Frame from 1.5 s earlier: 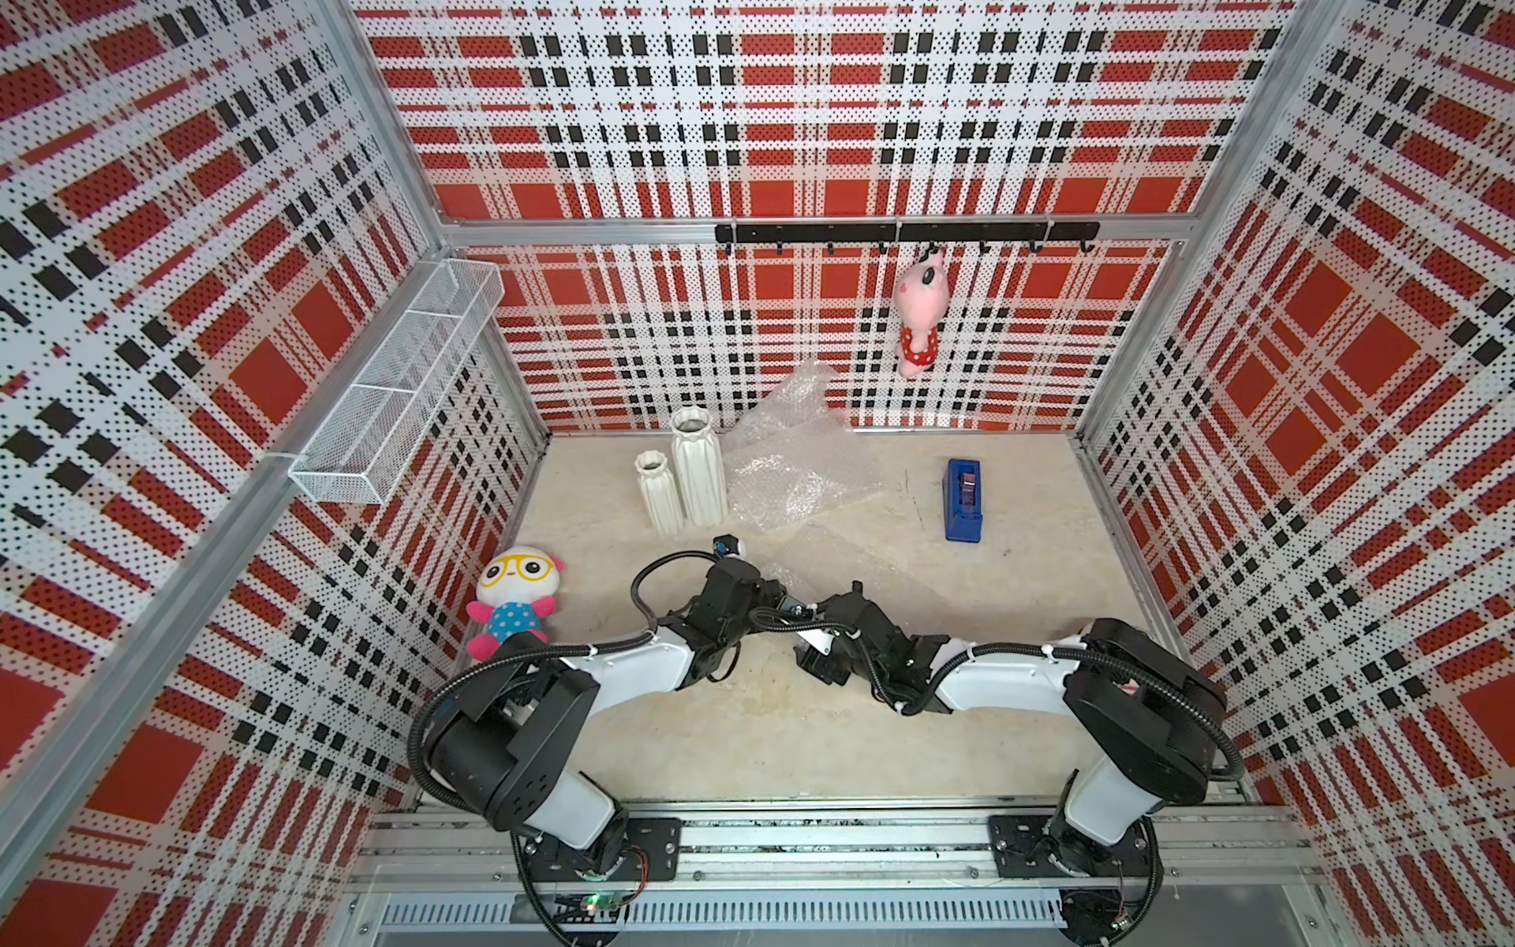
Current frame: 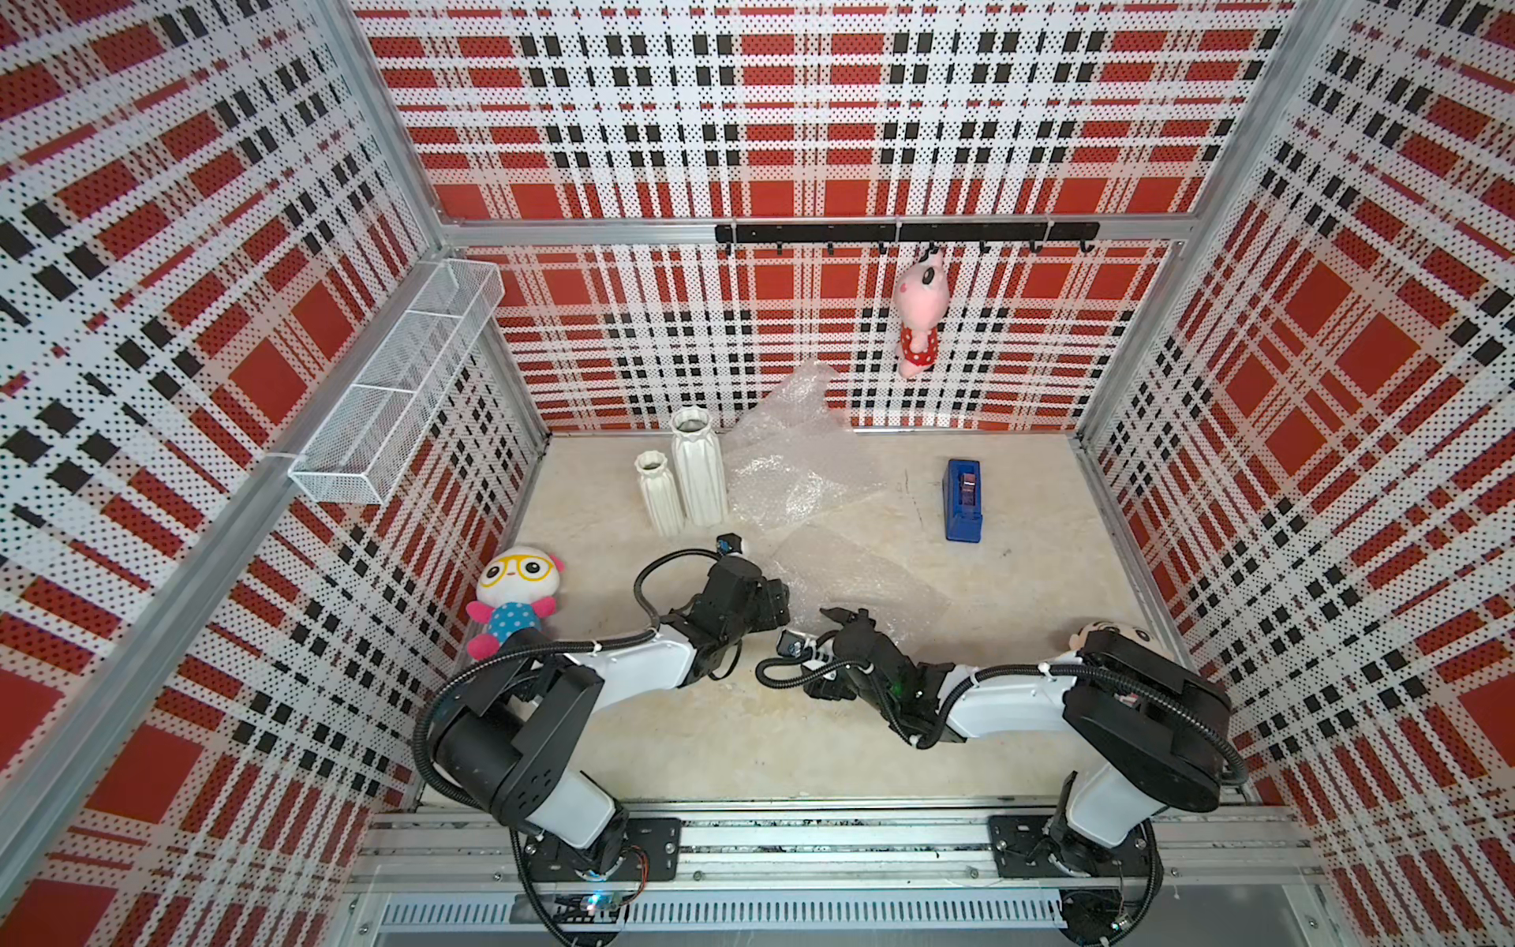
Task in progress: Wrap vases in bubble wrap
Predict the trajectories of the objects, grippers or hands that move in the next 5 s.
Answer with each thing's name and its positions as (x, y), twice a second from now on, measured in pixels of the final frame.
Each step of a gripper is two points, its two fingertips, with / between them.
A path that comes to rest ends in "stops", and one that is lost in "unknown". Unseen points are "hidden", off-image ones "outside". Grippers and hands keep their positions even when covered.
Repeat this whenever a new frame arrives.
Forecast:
bubble-wrapped vase: (817, 627) (817, 626) (817, 624) (817, 623) (816, 622) (815, 621) (812, 620) (806, 620) (801, 622) (798, 636) (788, 641)
robot's left gripper: (748, 599)/(788, 594) (751, 596)/(791, 590) (753, 592)/(799, 586) (752, 592)/(797, 586) (752, 594)/(792, 588) (755, 594)/(794, 588) (737, 584)/(784, 571) (714, 583)/(760, 566) (699, 589)/(746, 570) (722, 584)/(770, 568) (705, 585)/(753, 567)
robot's right gripper: (804, 663)/(824, 613) (800, 653)/(827, 609) (798, 651)/(829, 610) (794, 654)/(829, 611) (797, 659)/(827, 614) (809, 663)/(836, 614) (812, 656)/(838, 611) (810, 651)/(835, 607) (800, 649)/(827, 608) (767, 643)/(803, 617) (742, 642)/(776, 622)

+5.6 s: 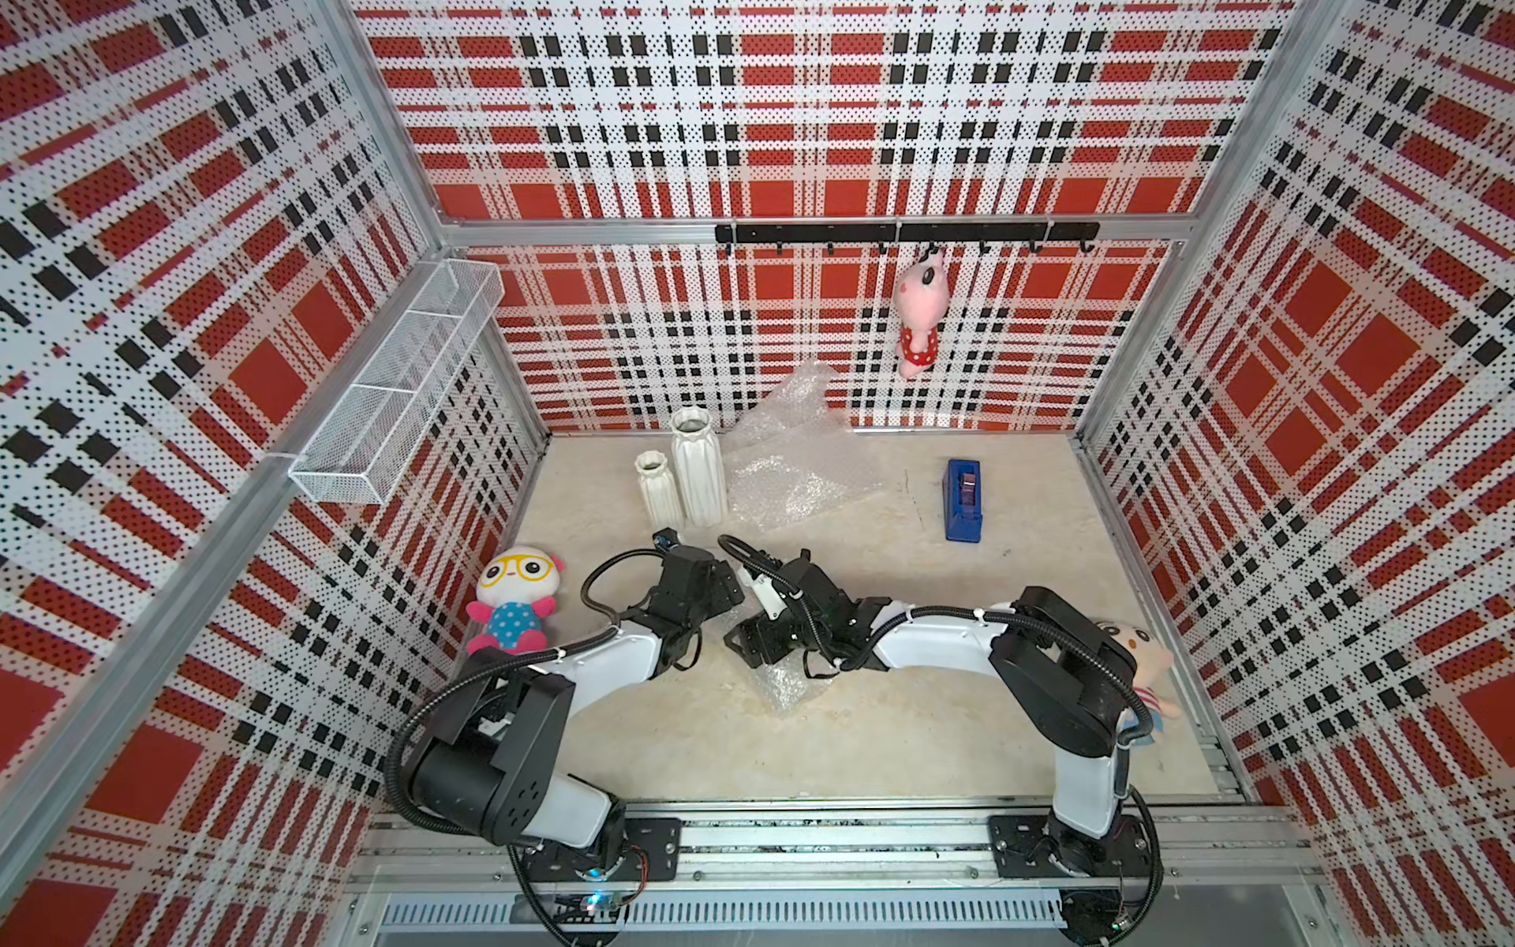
robot's right gripper: (728, 642)/(762, 620) (727, 641)/(768, 608) (746, 655)/(786, 613) (761, 666)/(800, 619) (766, 679)/(802, 627) (760, 675)/(792, 628) (759, 674)/(795, 636) (762, 664)/(799, 635) (765, 658)/(800, 636) (768, 660)/(809, 635) (789, 659)/(832, 620)

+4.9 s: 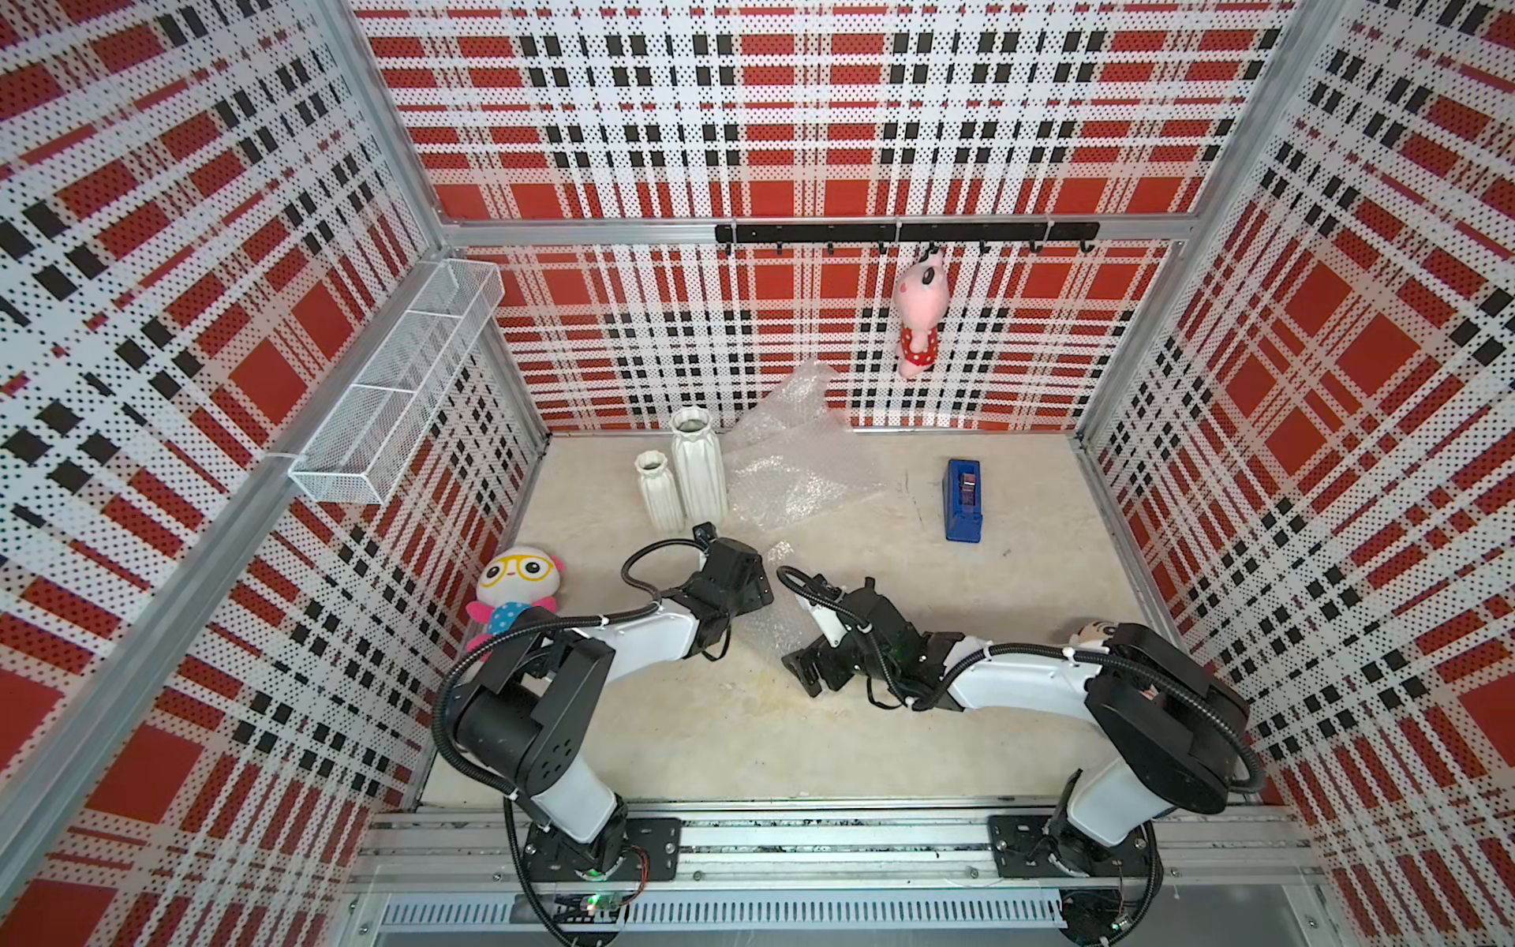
bubble-wrapped vase: (793, 634) (795, 634) (795, 634) (795, 634) (798, 634) (800, 634) (800, 635) (802, 646) (811, 662) (816, 674) (821, 681)
robot's left gripper: (714, 592)/(760, 578) (715, 592)/(761, 578) (716, 593)/(762, 578) (714, 591)/(765, 575) (710, 569)/(761, 551) (721, 580)/(775, 566) (725, 586)/(772, 575) (732, 585)/(779, 577) (753, 587)/(801, 587) (770, 588)/(818, 596) (784, 592)/(832, 606)
robot's right gripper: (787, 659)/(829, 623) (785, 671)/(822, 620) (782, 673)/(813, 624) (778, 669)/(810, 627) (776, 658)/(813, 626) (777, 654)/(812, 634) (775, 654)/(814, 636) (799, 648)/(837, 624) (840, 629)/(867, 622) (858, 624)/(880, 621) (862, 616)/(881, 619)

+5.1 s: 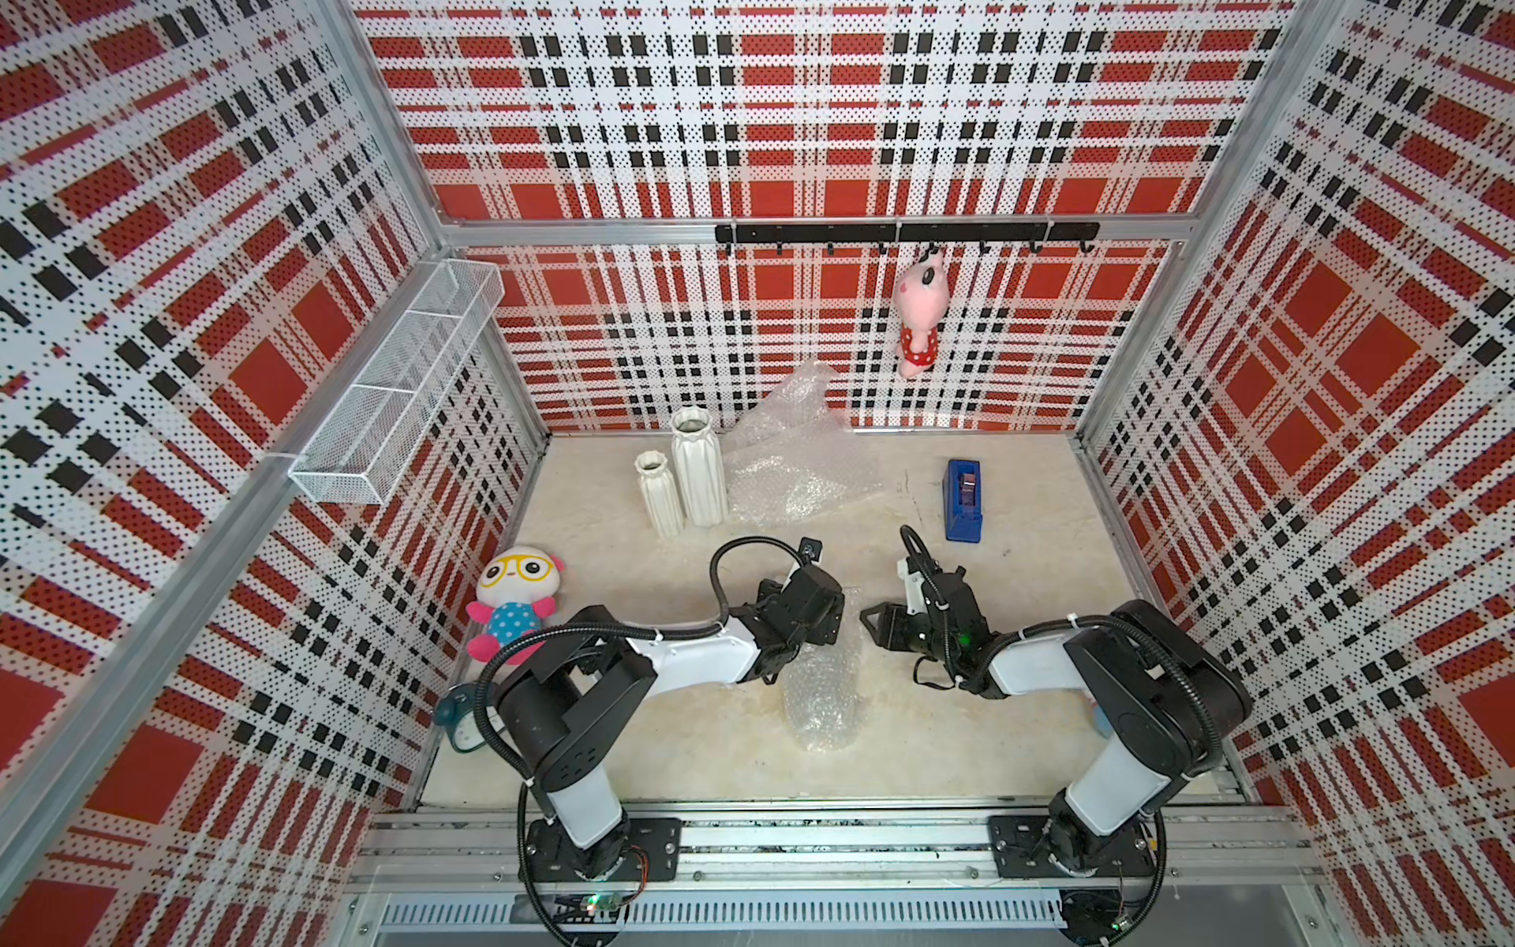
robot's right gripper: (861, 616)/(879, 618) (854, 615)/(865, 616) (844, 605)/(846, 605) (823, 599)/(825, 599) (820, 594)/(822, 594) (818, 597)/(820, 597) (817, 594)/(819, 594) (812, 592)/(815, 591) (810, 591)/(815, 591) (811, 587)/(827, 585) (834, 579)/(852, 576)

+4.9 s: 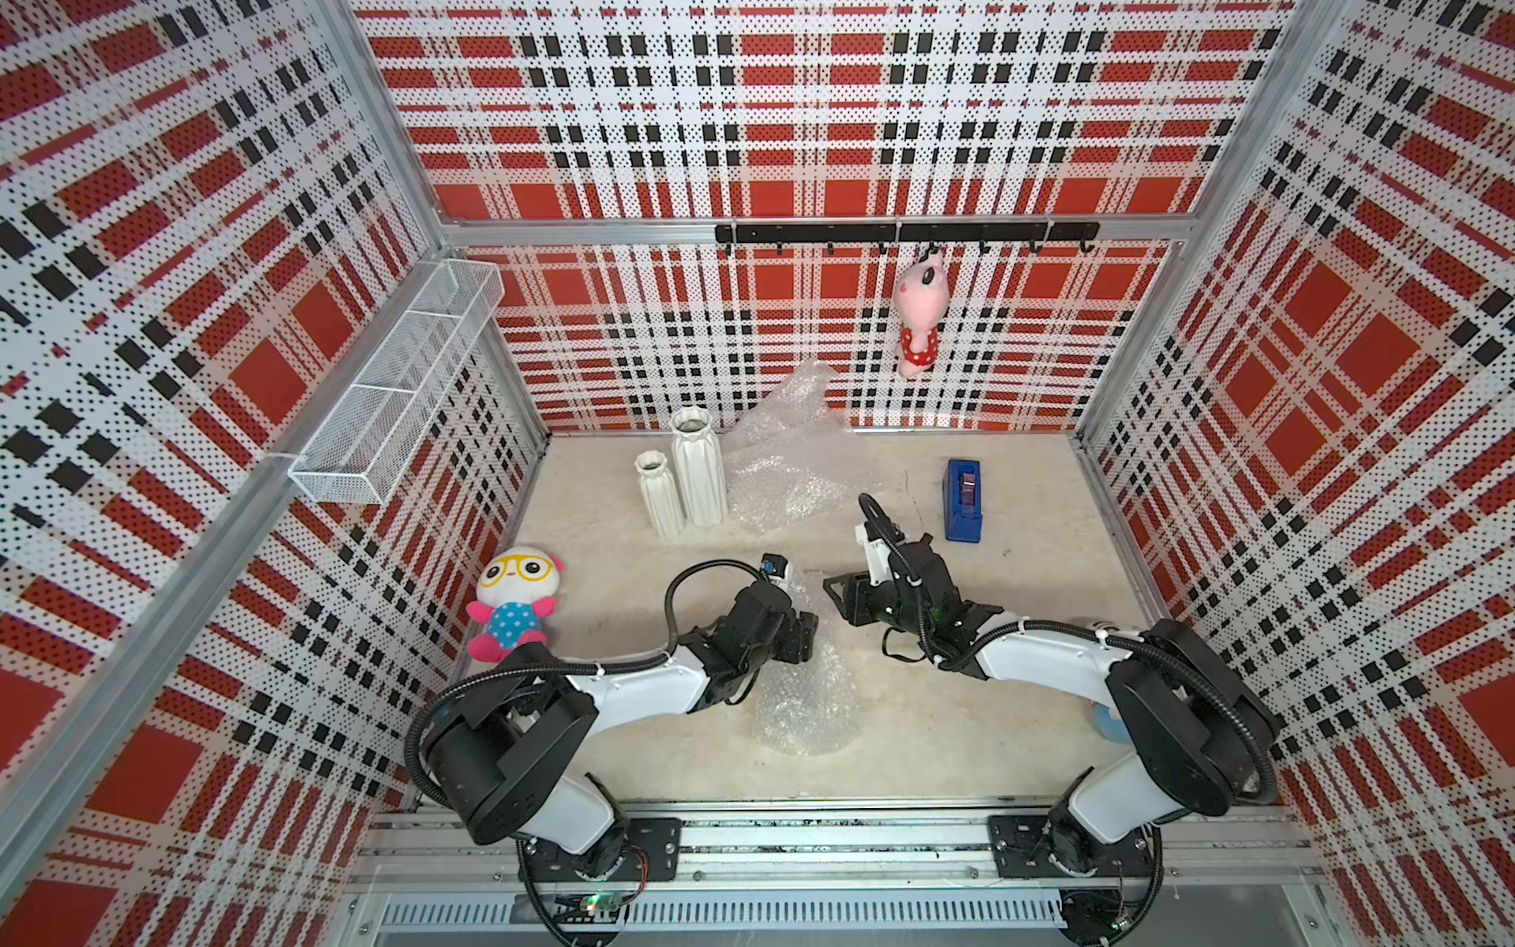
robot's right gripper: (824, 584)/(841, 581) (923, 533)/(942, 534) (979, 500)/(993, 506) (971, 494)/(981, 500) (967, 495)/(975, 501) (965, 495)/(971, 500) (965, 495)/(969, 499) (966, 495)/(967, 497) (969, 496)/(970, 497) (973, 512)/(974, 513) (975, 519)/(976, 519)

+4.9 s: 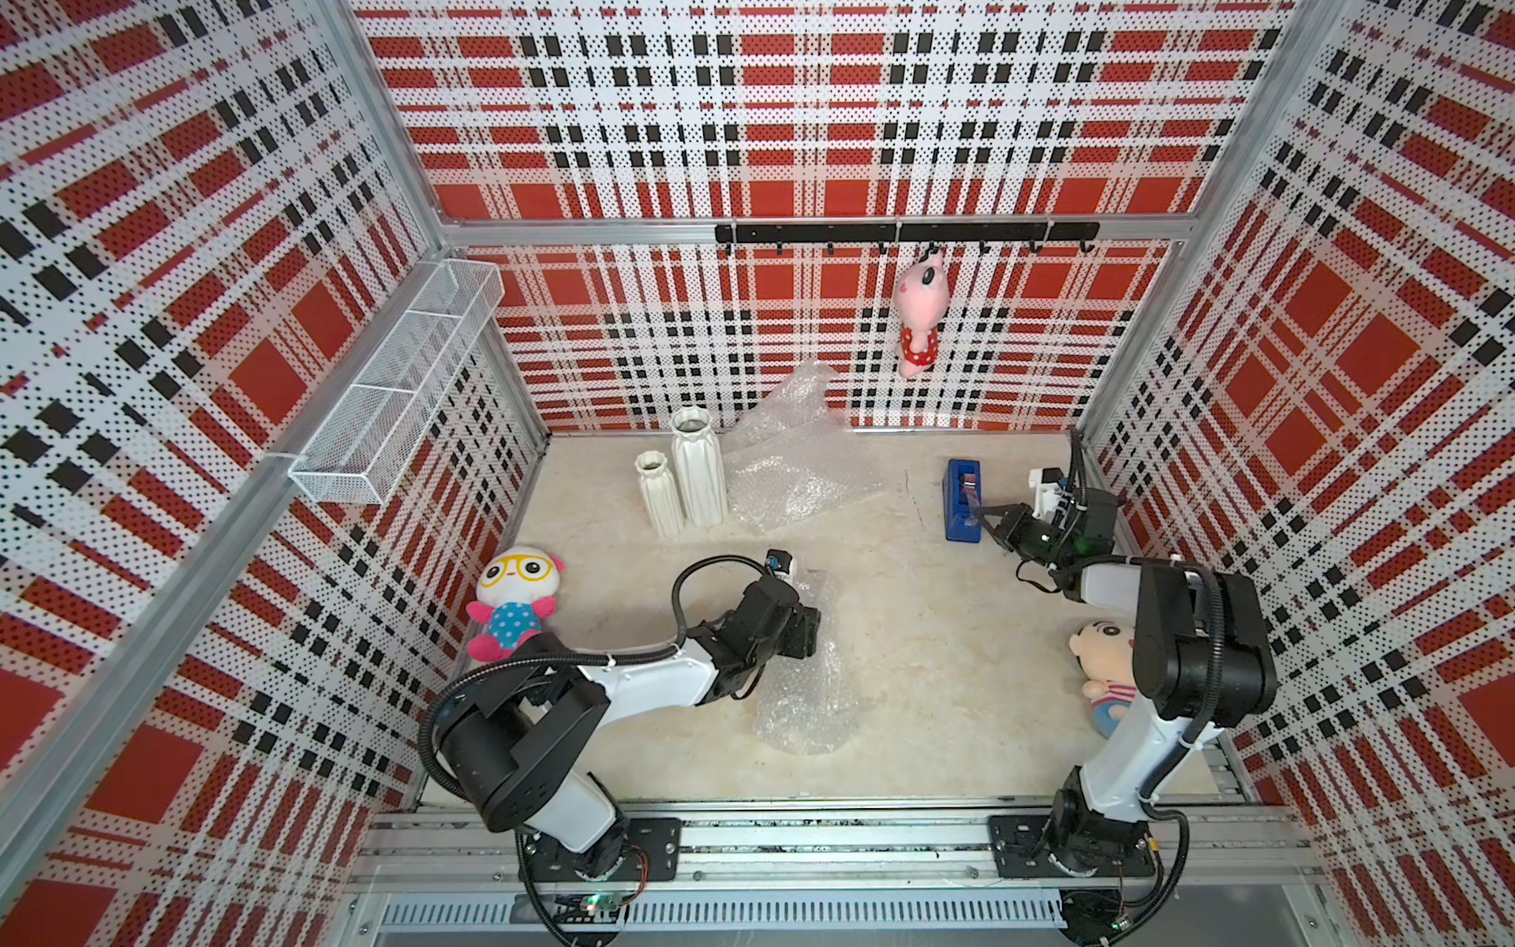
robot's right gripper: (976, 511)/(977, 512) (970, 541)/(970, 542) (956, 541)/(957, 542) (952, 538)/(953, 538) (946, 535)/(947, 536) (942, 552)/(943, 553) (895, 555)/(896, 555) (853, 603)/(853, 602) (845, 637)/(846, 636) (845, 645)/(846, 643) (847, 651)/(847, 650)

